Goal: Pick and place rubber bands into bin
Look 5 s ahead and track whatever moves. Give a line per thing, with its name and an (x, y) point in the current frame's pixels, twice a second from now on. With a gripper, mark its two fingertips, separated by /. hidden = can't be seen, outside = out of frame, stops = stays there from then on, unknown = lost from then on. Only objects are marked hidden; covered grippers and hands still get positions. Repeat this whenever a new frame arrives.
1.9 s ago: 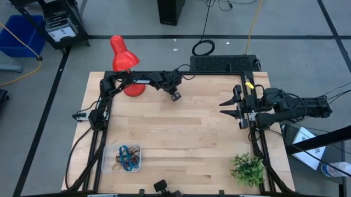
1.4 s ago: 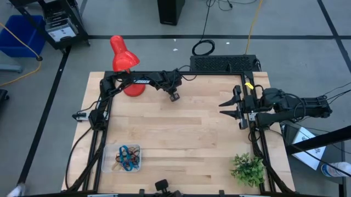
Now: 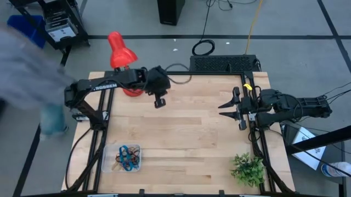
robot's left gripper: (167, 92)/(167, 92) (153, 115)/(153, 115) (134, 140)/(134, 140) (131, 154)/(131, 154) (130, 157)/(130, 157) (130, 156)/(130, 156) (130, 157)/(130, 161) (137, 146)/(135, 154) (139, 130)/(135, 139) (133, 120)/(129, 128) (133, 118)/(131, 125)

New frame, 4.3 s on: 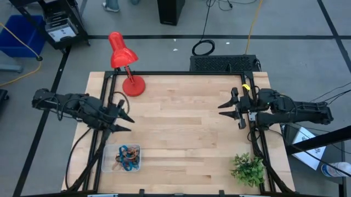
robot's left gripper: (135, 122)/(132, 130) (132, 118)/(130, 126) (135, 118)/(133, 125) (139, 116)/(137, 123) (140, 112)/(139, 119) (139, 109)/(139, 116) stops
robot's right gripper: (221, 111)/(220, 106) (226, 113)/(225, 108) (227, 115)/(227, 111) (227, 116)/(226, 111) (225, 117)/(224, 112) (223, 108)/(224, 105) (221, 110)/(221, 106) (220, 110)/(221, 106) (220, 110)/(221, 106) (220, 110)/(221, 106) (224, 106)/(224, 102)

